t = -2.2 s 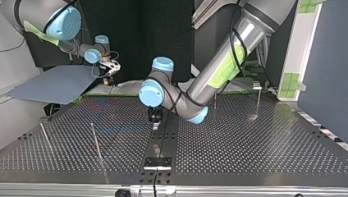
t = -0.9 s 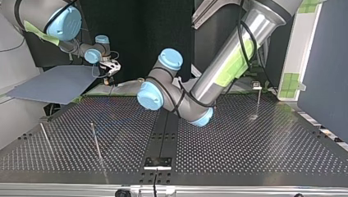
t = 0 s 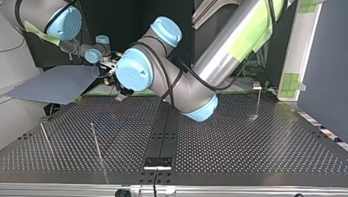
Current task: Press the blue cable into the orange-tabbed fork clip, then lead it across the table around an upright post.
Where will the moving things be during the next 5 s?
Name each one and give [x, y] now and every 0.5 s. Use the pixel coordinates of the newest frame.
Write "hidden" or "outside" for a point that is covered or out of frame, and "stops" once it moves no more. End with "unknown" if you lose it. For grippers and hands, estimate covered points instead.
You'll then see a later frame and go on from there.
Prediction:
robot's left gripper: [120, 94] [109, 99] [106, 112] [105, 122] [118, 117] [124, 119] [124, 119] [128, 112] [138, 118] [139, 115] [147, 108]

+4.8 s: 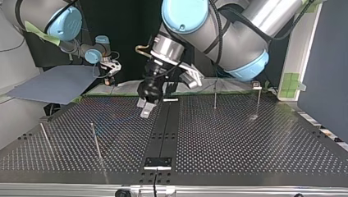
robot's left gripper: [144, 111] [151, 102] [156, 91] [163, 79] [170, 68] [176, 58] [185, 43] stops

